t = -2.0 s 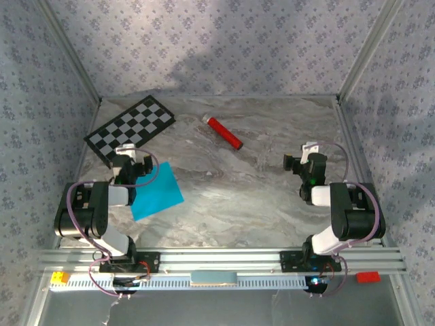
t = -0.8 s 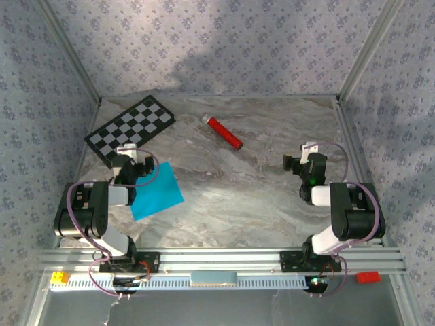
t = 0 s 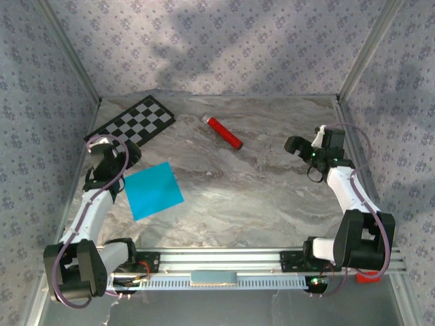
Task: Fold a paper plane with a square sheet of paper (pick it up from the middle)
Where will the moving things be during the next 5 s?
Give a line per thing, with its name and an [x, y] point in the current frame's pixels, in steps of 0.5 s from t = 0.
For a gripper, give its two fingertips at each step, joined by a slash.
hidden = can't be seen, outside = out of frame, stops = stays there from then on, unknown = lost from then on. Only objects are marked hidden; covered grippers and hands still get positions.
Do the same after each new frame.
blue square paper: [152, 190] [152, 190] [157, 189] [195, 192] [209, 196] [209, 196] [210, 196] [212, 197] stops
robot's left gripper: [114, 161]/[133, 148] [138, 192]/[155, 177] [148, 194]/[165, 182] [184, 194]/[204, 189] [192, 188]/[216, 186] [194, 193]/[217, 193] [196, 196]/[217, 197] [196, 196]/[219, 197] [197, 195]/[221, 196] stops
robot's right gripper: [288, 143]/[306, 153] [258, 161]/[275, 170] [252, 164]/[270, 173] [251, 175]/[268, 187] [255, 176]/[271, 188] [251, 180]/[267, 191] [254, 186]/[272, 198] stops

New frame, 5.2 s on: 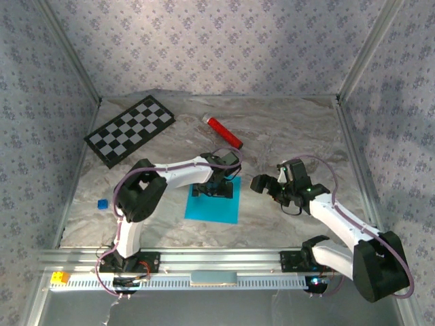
blue square paper: [213, 198] [213, 198] [213, 198] [213, 198] [219, 197] [229, 194] [239, 191] [239, 192] [236, 193] [233, 194] [232, 195]
robot's left gripper: [201, 194]/[224, 196] [202, 193]/[225, 194] [202, 194]/[225, 196] [203, 195]/[225, 196] [211, 194]/[221, 195] [225, 184]/[233, 183] [236, 187]/[242, 184] [228, 193]/[238, 190] [219, 190]/[233, 187] [216, 192]/[229, 189] [215, 193]/[229, 191]
robot's right gripper: [252, 186]/[270, 195] [252, 186]/[270, 195] [253, 186]/[270, 195] [253, 186]/[270, 195] [256, 184]/[274, 194] [267, 175]/[284, 187] [261, 174]/[276, 185] [256, 180]/[271, 191] [254, 181]/[268, 190] stops

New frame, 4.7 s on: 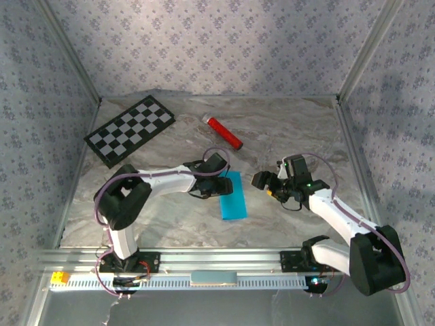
robot's right gripper: [253, 183]/[267, 191] [252, 183]/[267, 192] [252, 184]/[267, 193] [252, 185]/[266, 194] [252, 186]/[266, 195] [251, 186]/[266, 195] [251, 187]/[266, 195] [251, 187]/[265, 196] [251, 189]/[264, 197] [249, 190]/[262, 196] [247, 193]/[248, 194]

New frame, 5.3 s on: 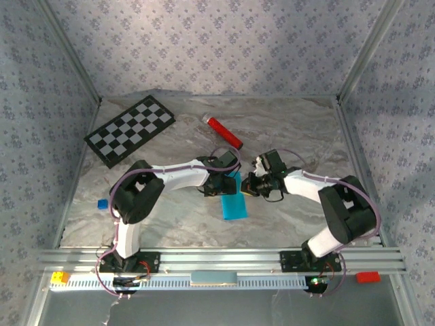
robot's left gripper: [214, 193]/[230, 192] [214, 193]/[230, 192] [213, 190]/[229, 188] [227, 185]/[227, 185] [228, 190]/[229, 190] [224, 195]/[224, 195] [229, 192]/[229, 192] [226, 202]/[226, 202] [229, 202]/[229, 202] [226, 208]/[226, 208] [230, 202]/[230, 202]

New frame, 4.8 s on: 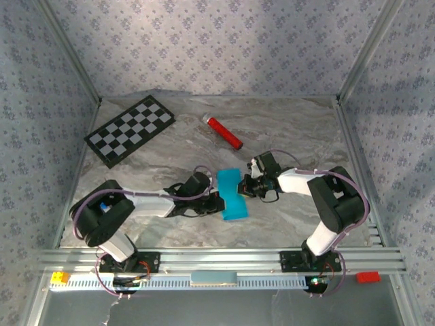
robot's left gripper: [225, 208]/[225, 208] [226, 211]/[226, 211] [224, 214]/[224, 214] [225, 216]/[225, 216] [220, 221]/[220, 221] [220, 193]/[220, 193] [226, 188]/[226, 188] [225, 189]/[225, 189] [223, 183]/[224, 183] [222, 184]/[222, 184] [224, 178]/[224, 178]

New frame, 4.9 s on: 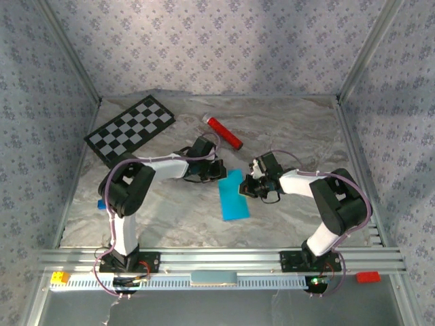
robot's left gripper: [225, 177]/[225, 177] [223, 179]/[223, 179] [221, 178]/[221, 178] [216, 173]/[216, 173] [213, 171]/[213, 171] [228, 181]/[229, 181] [224, 195]/[224, 195] [227, 193]/[227, 193] [228, 205]/[228, 205] [232, 208]/[233, 207] [229, 219]/[230, 219]

